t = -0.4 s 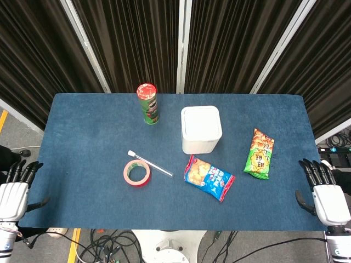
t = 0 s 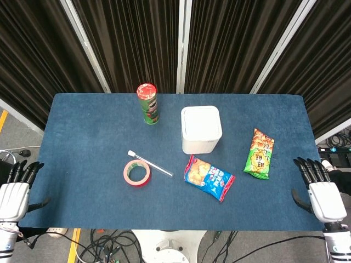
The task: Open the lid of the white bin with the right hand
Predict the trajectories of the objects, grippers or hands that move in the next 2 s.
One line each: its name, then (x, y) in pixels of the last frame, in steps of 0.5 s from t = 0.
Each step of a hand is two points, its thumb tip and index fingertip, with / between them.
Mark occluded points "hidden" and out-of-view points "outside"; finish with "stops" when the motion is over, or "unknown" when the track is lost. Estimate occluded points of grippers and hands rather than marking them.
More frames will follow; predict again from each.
right robot hand: (293, 190)/(294, 159) (248, 164)/(238, 136) (210, 145)/(198, 127) (209, 145)/(199, 130) (257, 157)/(251, 128)

